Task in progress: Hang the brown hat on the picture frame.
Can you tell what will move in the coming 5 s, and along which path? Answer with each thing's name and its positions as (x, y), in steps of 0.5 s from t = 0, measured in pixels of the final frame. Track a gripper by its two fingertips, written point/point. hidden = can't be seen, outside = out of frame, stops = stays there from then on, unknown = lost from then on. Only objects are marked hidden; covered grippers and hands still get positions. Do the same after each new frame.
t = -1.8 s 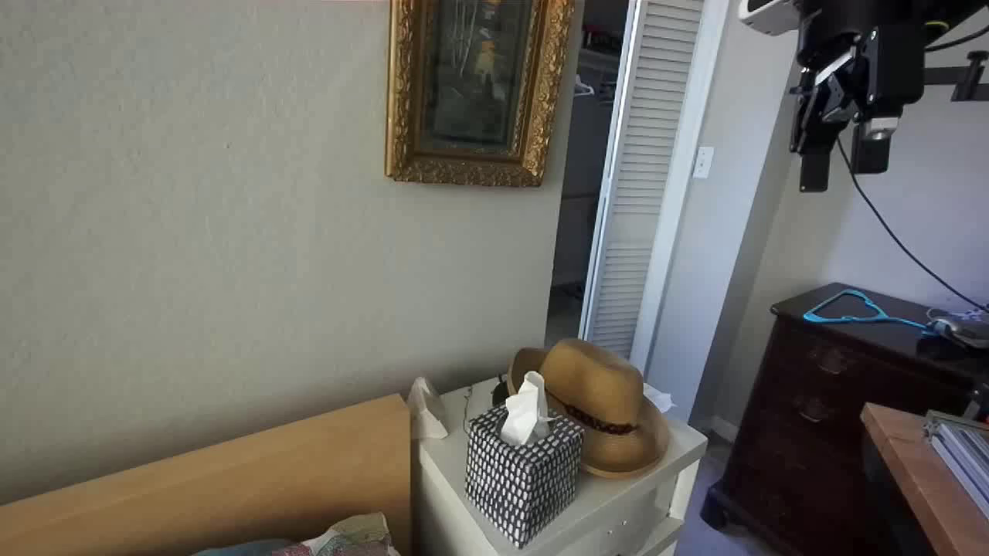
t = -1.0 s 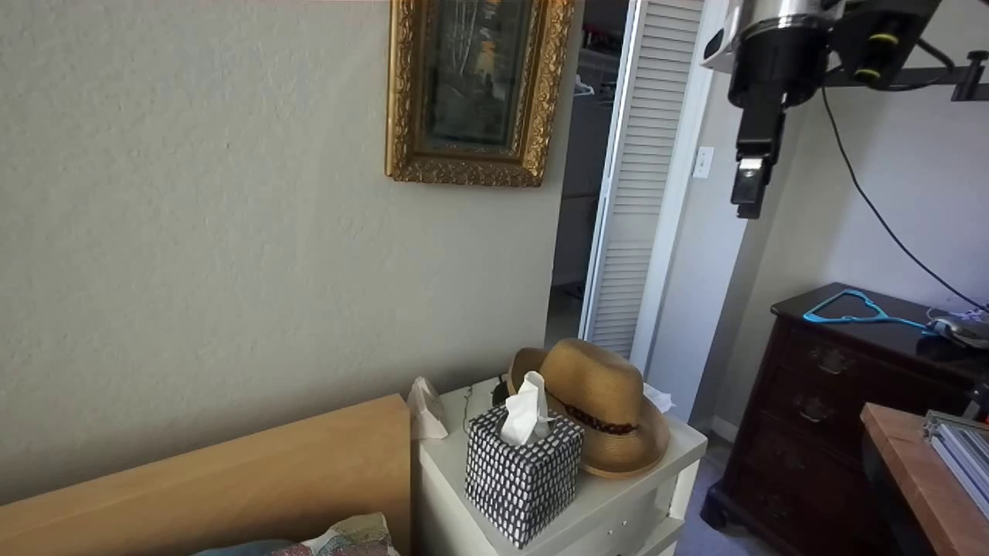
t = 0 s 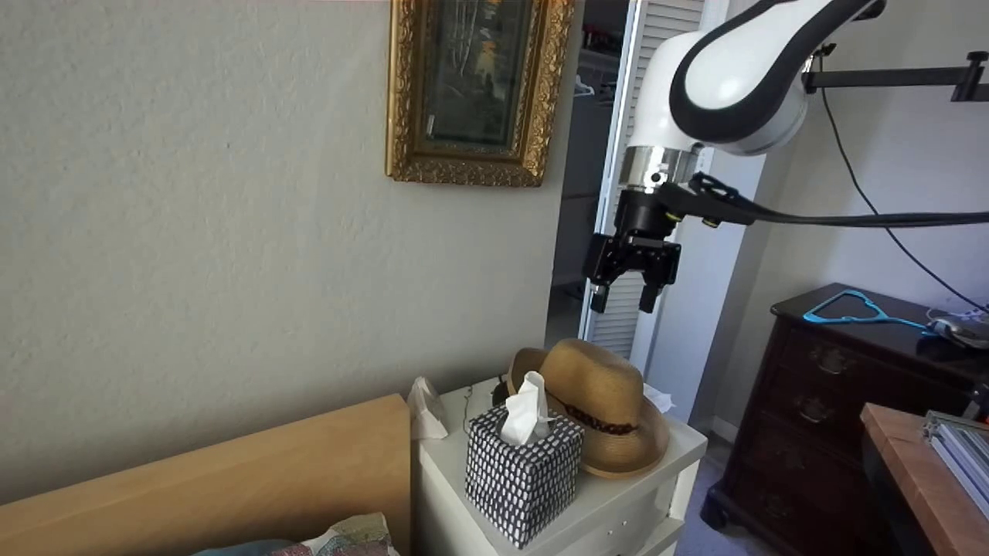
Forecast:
brown straw hat: (590, 405) (590, 405) (590, 405) (590, 405) (590, 405) (589, 405) (586, 402) (582, 370) (593, 312) (607, 251) (623, 187)
gripper: (644, 311)/(599, 312) (615, 335)/(572, 338) (602, 331)/(562, 336) (603, 338)/(567, 347) (593, 346)/(563, 355) (583, 354)/(570, 357) (579, 353)/(577, 354) (587, 316)/(584, 317) (605, 265)/(603, 266) (625, 202)/(622, 202) (648, 135)/(645, 135)

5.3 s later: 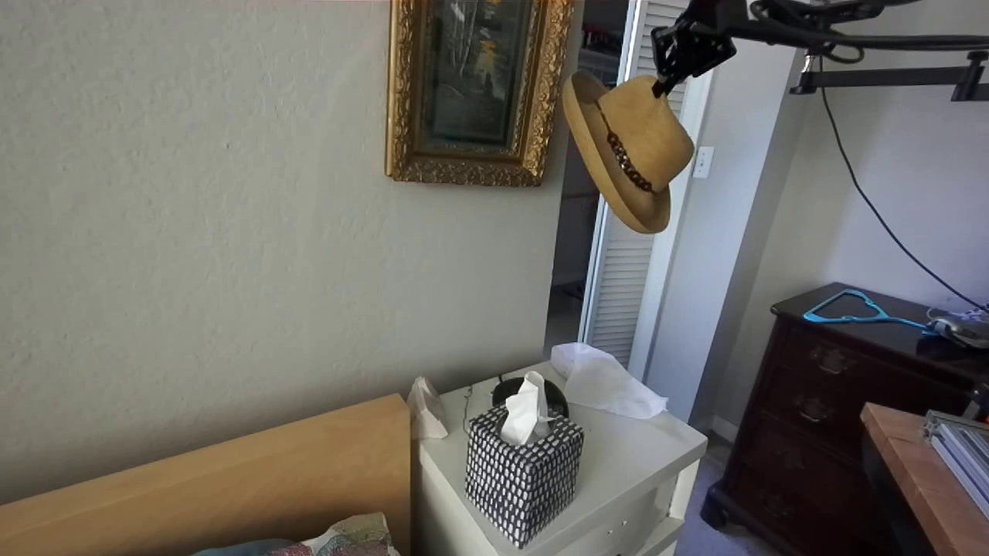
brown straw hat: (630, 147) (637, 94) (642, 76) (649, 36) hidden hidden hidden hidden hidden hidden hidden
gripper: (658, 95)/(655, 94) (674, 33)/(671, 33) (678, 28)/(676, 27) outside outside outside outside outside outside outside outside

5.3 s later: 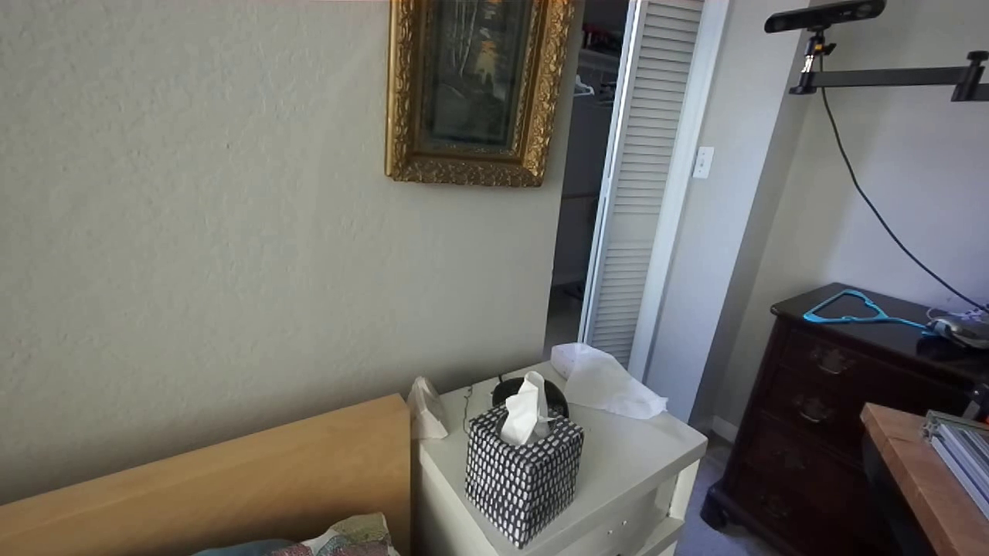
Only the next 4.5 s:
gripper: outside outside outside outside outside outside outside outside (738, 59)/(716, 71) (772, 103)/(771, 121)

